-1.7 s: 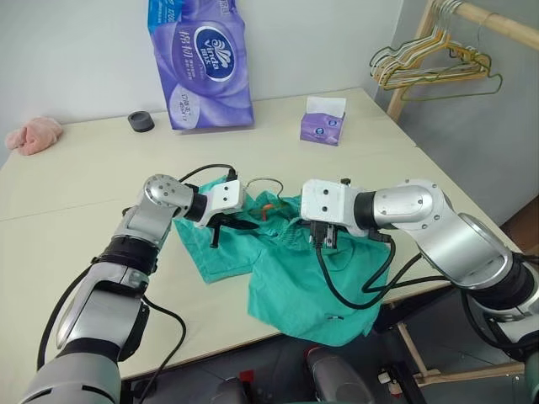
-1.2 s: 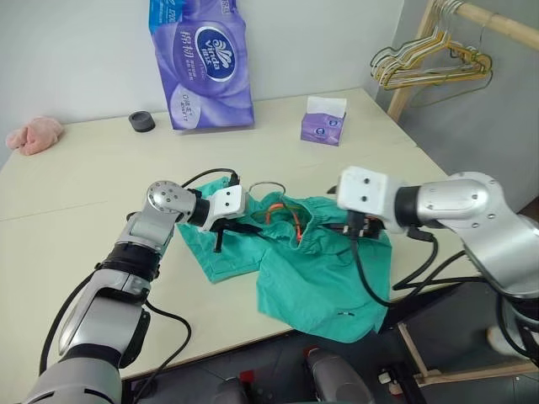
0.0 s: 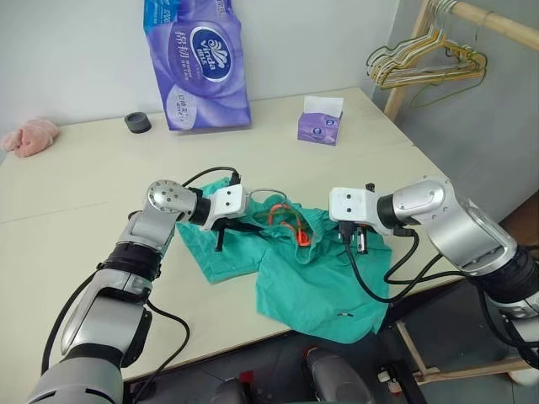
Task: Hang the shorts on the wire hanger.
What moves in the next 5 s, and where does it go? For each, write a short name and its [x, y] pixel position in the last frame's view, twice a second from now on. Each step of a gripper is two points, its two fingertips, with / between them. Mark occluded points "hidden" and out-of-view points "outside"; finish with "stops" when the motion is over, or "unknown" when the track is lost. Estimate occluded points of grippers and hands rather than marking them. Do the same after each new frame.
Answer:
green shorts: [293, 261] [292, 258] [291, 255] [290, 253] [297, 255] [318, 240] [326, 241] [326, 244] [324, 247] stops
green wire hanger: [290, 221] [295, 209] [300, 197] [303, 197] [319, 196] [354, 165] [362, 171] [352, 180] [346, 187] [339, 194] [339, 197]
left gripper: [264, 229]/[261, 226] [262, 215]/[257, 199] [259, 201]/[253, 172] [248, 190]/[240, 157] [244, 174]/[232, 140] [243, 170]/[229, 137] [249, 169]/[235, 136] [267, 183]/[261, 148] [273, 199]/[271, 164] [280, 202]/[279, 172] [278, 193]/[272, 181]
right gripper: [326, 230]/[328, 226] [331, 228]/[333, 225] [336, 226]/[338, 224] [340, 227]/[342, 225] [355, 227]/[356, 225] [378, 208]/[380, 205] [387, 214]/[388, 211] [380, 220]/[382, 217] [377, 223]/[379, 221] [373, 228]/[375, 225] [374, 229]/[376, 227]

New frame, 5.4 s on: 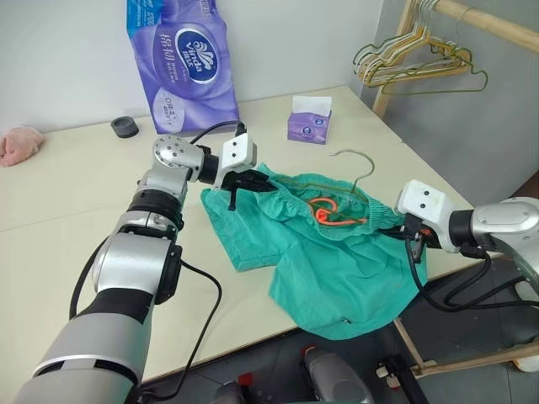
green wire hanger: [341, 199] [340, 209] [338, 210] [334, 207] [333, 206] [332, 205] [332, 206] [333, 206] [334, 206] [325, 208] [316, 211]
left gripper: [278, 189]/[273, 180] [273, 208]/[270, 195] [276, 222]/[279, 194] [281, 226]/[286, 190] [276, 222]/[280, 188] [271, 218]/[273, 185] [268, 208]/[268, 182] [266, 193]/[265, 176] [264, 179]/[262, 171] [272, 191]/[272, 174] [276, 208]/[280, 181]
right gripper: [376, 231]/[378, 228] [378, 235]/[379, 232] [376, 236]/[377, 233] [371, 234]/[373, 232] [370, 233]/[372, 231] [370, 232]/[371, 230] [370, 233]/[372, 230] [371, 234]/[372, 231] [371, 235]/[373, 232] [366, 234]/[368, 231] [359, 233]/[361, 229]

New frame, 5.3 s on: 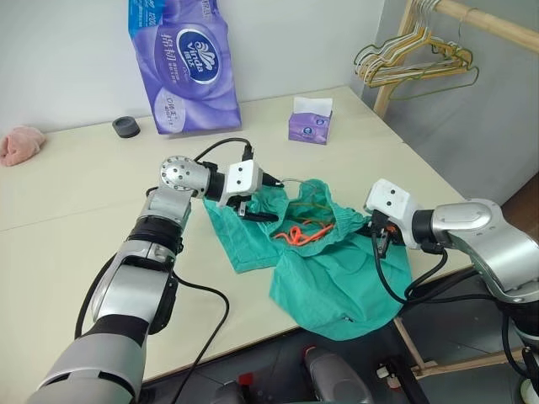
green shorts: [315, 256] [315, 256] [318, 253] [323, 246] [322, 240] [325, 239] [364, 234] [438, 227] [476, 200] [482, 196] [483, 198]
green wire hanger: [311, 213] [311, 211] [319, 206] [335, 190] [343, 183] [348, 181] [404, 173] [497, 162] [532, 126] [527, 119] [522, 121]
left gripper: [279, 219]/[285, 185] [286, 215]/[287, 198] [293, 209]/[288, 197] [306, 190]/[298, 176] [280, 178]/[275, 158] [273, 166]/[266, 141] [291, 161]/[282, 136] [352, 168]/[348, 136] [397, 138]/[390, 101] [423, 127]/[414, 88] [439, 126]/[427, 87]
right gripper: [355, 231]/[357, 228] [356, 229]/[359, 225] [362, 224]/[365, 220] [374, 218]/[376, 215] [373, 219]/[376, 216] [375, 219]/[378, 217] [420, 218]/[422, 216] [499, 215]/[502, 212] outside outside outside

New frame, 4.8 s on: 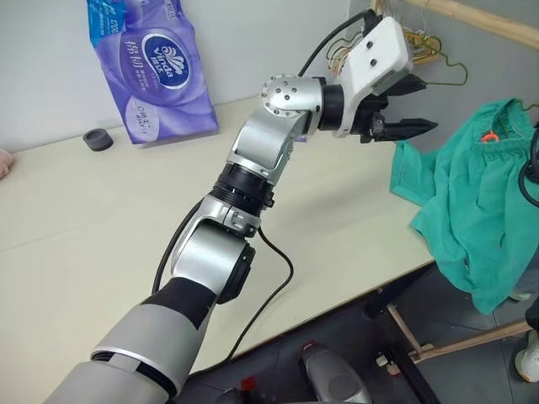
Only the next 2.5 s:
green shorts: [483, 198] [483, 199] [487, 202] [491, 206] [500, 222] [515, 263]
green wire hanger: [520, 120] [525, 122] [532, 126] [534, 130] [534, 137] hidden
left gripper: [438, 125]/[427, 84] [441, 127]/[428, 91] [433, 148]/[424, 112] [408, 169]/[399, 134] [317, 186]/[298, 160] [227, 204]/[195, 199]
right gripper: outside outside outside [487, 145]/[504, 133] [377, 196]/[406, 187] [344, 205]/[367, 199]

